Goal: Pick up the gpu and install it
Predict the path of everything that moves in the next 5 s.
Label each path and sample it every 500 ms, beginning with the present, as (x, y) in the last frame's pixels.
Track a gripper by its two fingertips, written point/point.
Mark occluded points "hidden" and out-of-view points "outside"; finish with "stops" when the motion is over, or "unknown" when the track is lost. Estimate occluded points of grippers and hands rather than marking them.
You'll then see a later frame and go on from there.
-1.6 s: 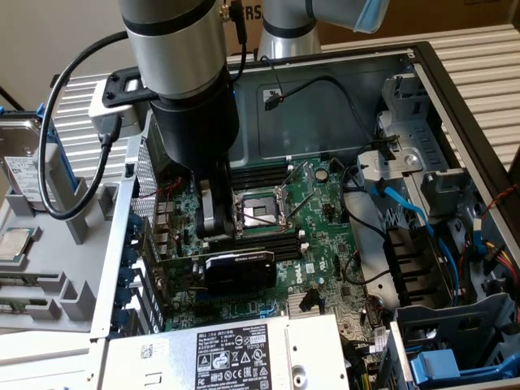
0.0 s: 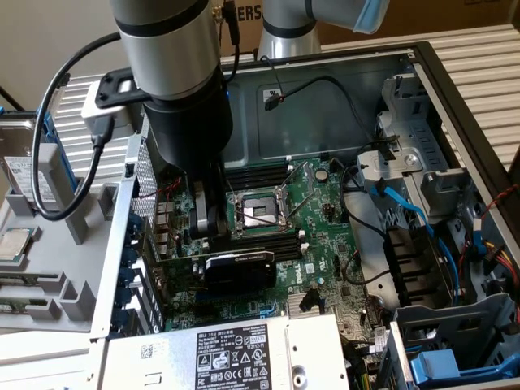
black robot gripper: (220, 249)/(219, 245) (218, 249)/(218, 245) (217, 249)/(216, 245) (215, 248)/(214, 244) (212, 248)/(211, 244) (209, 247)/(208, 243) (207, 248)/(206, 244) (206, 251)/(205, 247) stops

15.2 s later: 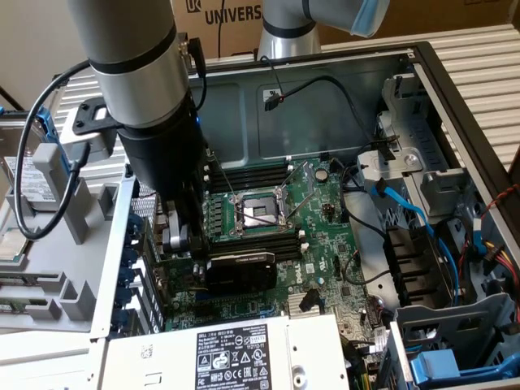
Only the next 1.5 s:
black robot gripper: (199, 261)/(198, 257) (198, 254)/(197, 250) (198, 248)/(197, 244) (198, 243)/(197, 239)

